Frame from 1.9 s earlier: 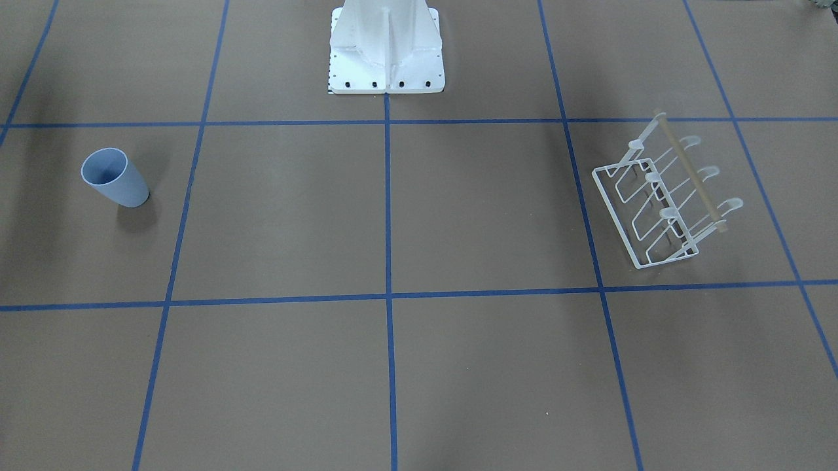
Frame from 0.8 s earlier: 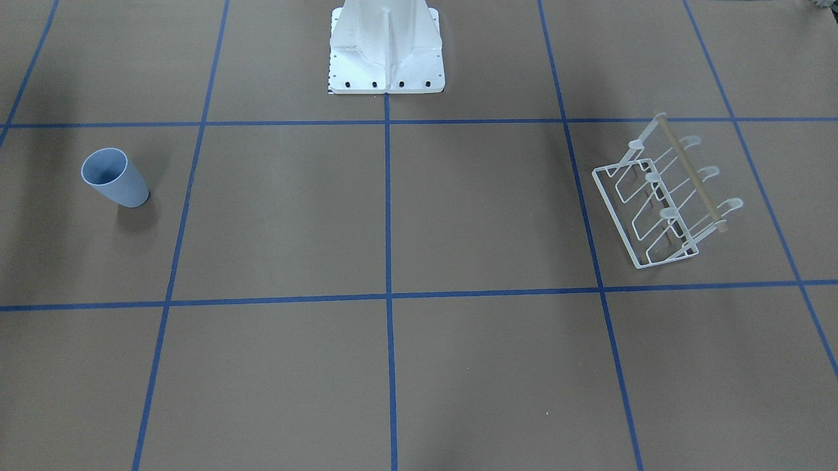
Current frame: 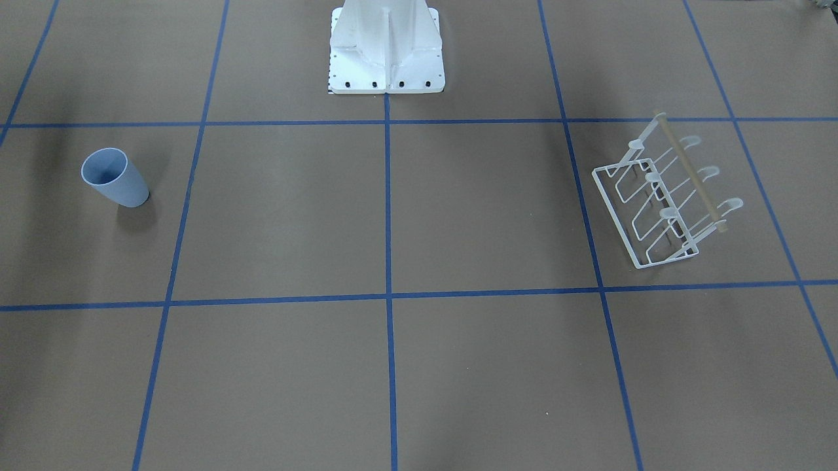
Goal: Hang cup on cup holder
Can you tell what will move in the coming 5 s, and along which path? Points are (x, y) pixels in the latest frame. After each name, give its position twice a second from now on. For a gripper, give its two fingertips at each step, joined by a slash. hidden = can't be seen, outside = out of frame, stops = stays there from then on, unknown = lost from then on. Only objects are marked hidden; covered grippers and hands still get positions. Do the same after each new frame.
light blue cup: (117, 178) (117, 178) (117, 178) (120, 183) (123, 188) (140, 190) (190, 184) (240, 159) (287, 95) (328, 50) (361, 33)
robot's left gripper: outside outside outside outside outside outside outside (809, 180)/(762, 149) (654, 148)/(623, 103) (554, 97)/(534, 50) (495, 44)/outside
robot's right gripper: outside (57, 176)/outside (97, 172)/(43, 185) (99, 173)/(79, 179) (89, 175)/(87, 176) (100, 196)/(97, 197) (150, 205)/(148, 206) (202, 168)/(201, 170) (251, 116)/(250, 119) (320, 46)/(320, 49) (361, 31)/(362, 35)

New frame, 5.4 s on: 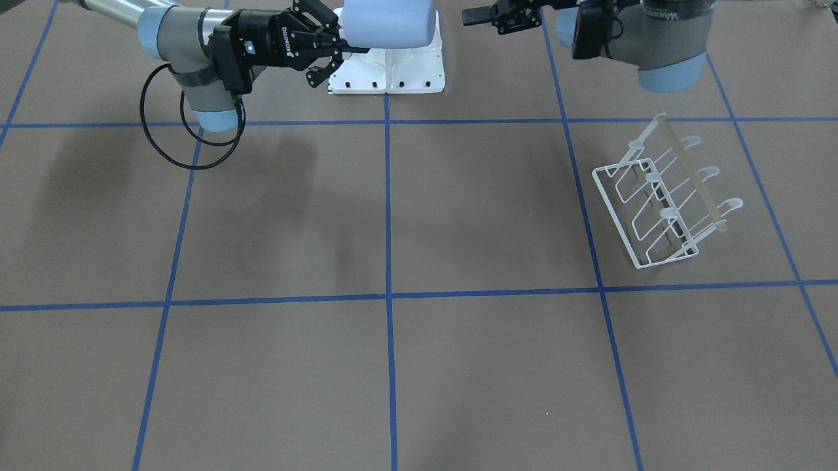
light blue cup: (388, 20) (396, 14) (404, 8) (410, 3) (412, 2) (433, 11) (457, 22) (491, 46) (546, 94) (600, 121) (651, 115)
robot's left gripper: (459, 20)/outside (453, 23)/outside (452, 24)/outside (450, 23)/outside (443, 17)/outside (445, 13)/outside (472, 26)/outside (527, 65)/(518, 28) (583, 102)/(567, 71) (644, 122)/(620, 97) (692, 105)/(656, 88)
robot's right gripper: (371, 45)/(371, 48) (378, 37)/(378, 40) (389, 31)/(389, 34) (397, 26)/(397, 29) (398, 24)/(398, 27) outside/(392, 36) (368, 2)/(365, 67) (353, 106)/(328, 152) (263, 200)/(222, 223) (161, 248)/(107, 258) (57, 242)/outside

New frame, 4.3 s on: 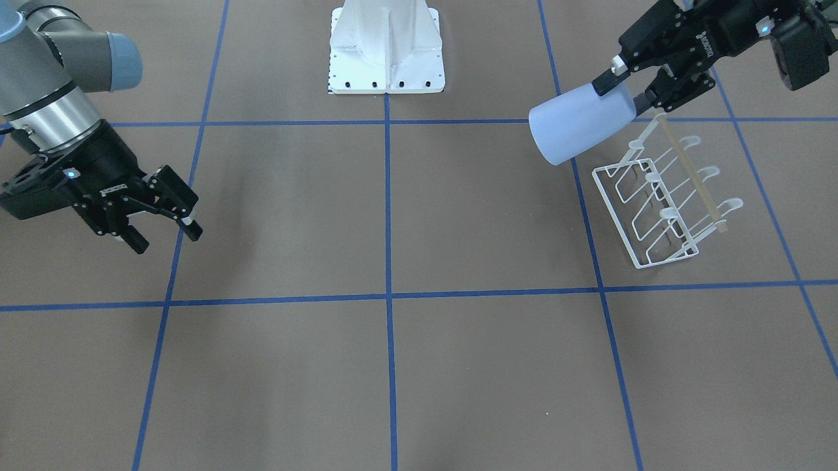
light blue cup: (580, 123) (631, 117) (668, 120) (678, 138) (688, 156) (687, 177) (676, 201) (669, 215) (663, 226) (657, 228) (651, 230)
robot's left gripper: (622, 121)/(601, 94) (672, 111)/(641, 91) (723, 108)/(682, 98) (736, 123)/(693, 117) (732, 154)/(689, 151) (717, 183)/(675, 181) (710, 195)/(669, 194) (703, 216)/(664, 213) (694, 221)/(656, 219) (691, 223)/(652, 221) (701, 219)/(647, 215)
robot's right gripper: (199, 238)/(149, 250) (102, 248)/(43, 257) outside outside outside stops

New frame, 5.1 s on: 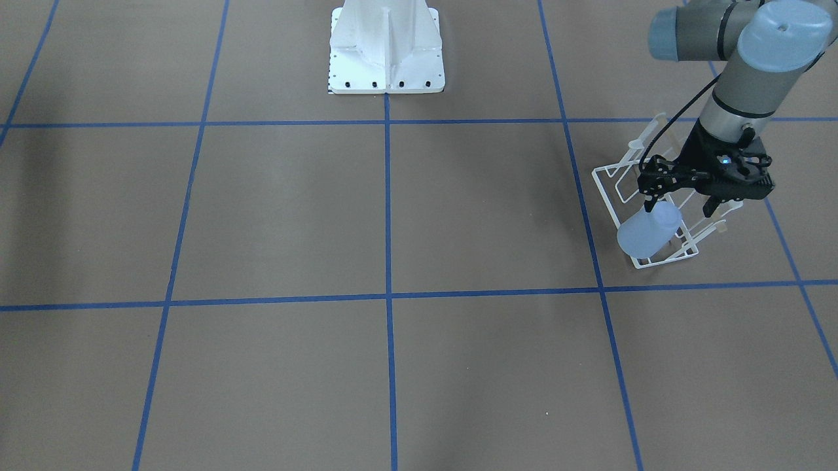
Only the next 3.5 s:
robot's left gripper: (708, 219)/(653, 214) (801, 217)/(738, 208) outside outside outside outside stops

